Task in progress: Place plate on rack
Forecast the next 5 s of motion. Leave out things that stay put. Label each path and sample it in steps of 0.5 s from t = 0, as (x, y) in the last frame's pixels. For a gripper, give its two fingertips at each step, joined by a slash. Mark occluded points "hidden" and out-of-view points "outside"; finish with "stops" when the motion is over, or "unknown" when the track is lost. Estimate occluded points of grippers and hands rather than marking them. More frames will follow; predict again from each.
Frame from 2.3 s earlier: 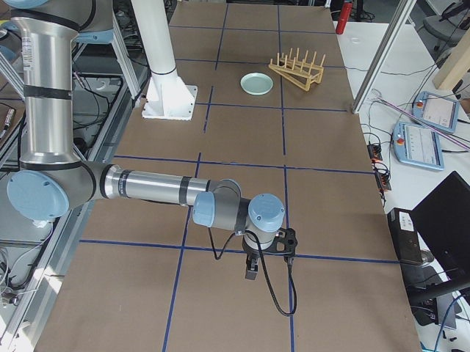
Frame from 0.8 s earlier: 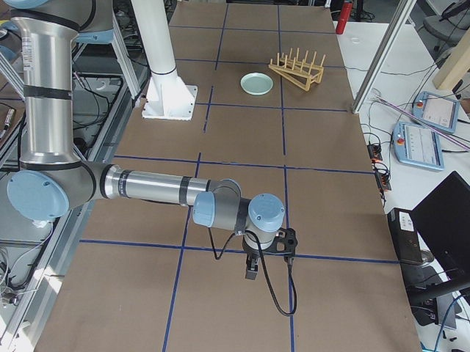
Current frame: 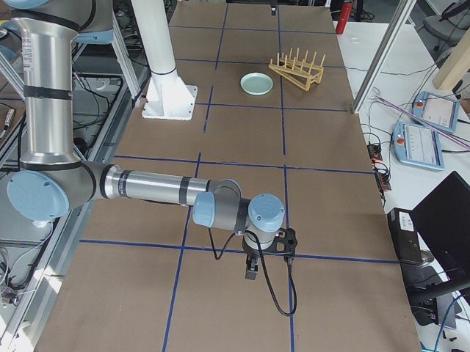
pale green plate: (256, 84) (256, 84) (256, 84) (256, 84) (256, 84) (256, 84) (256, 82) (256, 79) (264, 61) (273, 41) (283, 25)
robot's left gripper: (268, 27)/(267, 33) (259, 52)/(257, 60) (256, 71)/(254, 81) (253, 87)/(250, 98) (253, 90)/(250, 101) (252, 92)/(250, 100) (252, 96)/(251, 98) (253, 89)/(253, 89) (263, 61)/(263, 61) (274, 34)/(274, 35) (284, 22)/(285, 21)

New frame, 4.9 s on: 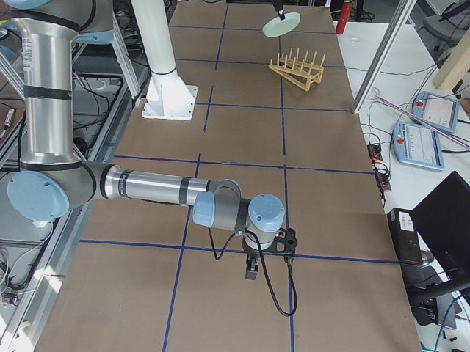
pale green plate: (281, 25) (291, 24) (302, 23) (310, 27) (316, 35) (316, 41) (316, 46) (315, 51) (315, 56) stops
robot's left gripper: (283, 23)/(283, 23) (294, 13)/(295, 12) (311, 10)/(311, 9) (320, 17)/(320, 16) (321, 24)/(322, 23) (320, 29)/(321, 28) (319, 33)/(319, 33) (317, 40)/(317, 40) (315, 44)/(317, 40) (310, 47)/(318, 34) (310, 44)/(317, 33)

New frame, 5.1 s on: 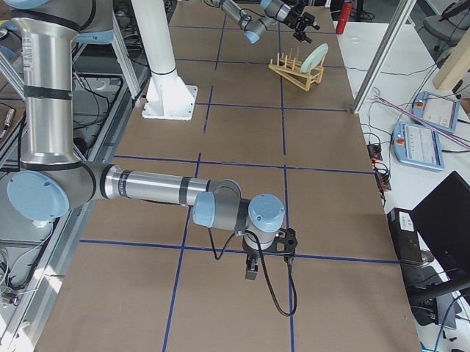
robot's left gripper: (309, 43)/(315, 32) (303, 34)/(304, 33) (301, 25)/(300, 31) (300, 19)/(298, 27) (297, 5)/(293, 14) outside/(283, 2) outside/(267, 2) outside/(260, 3) outside stops

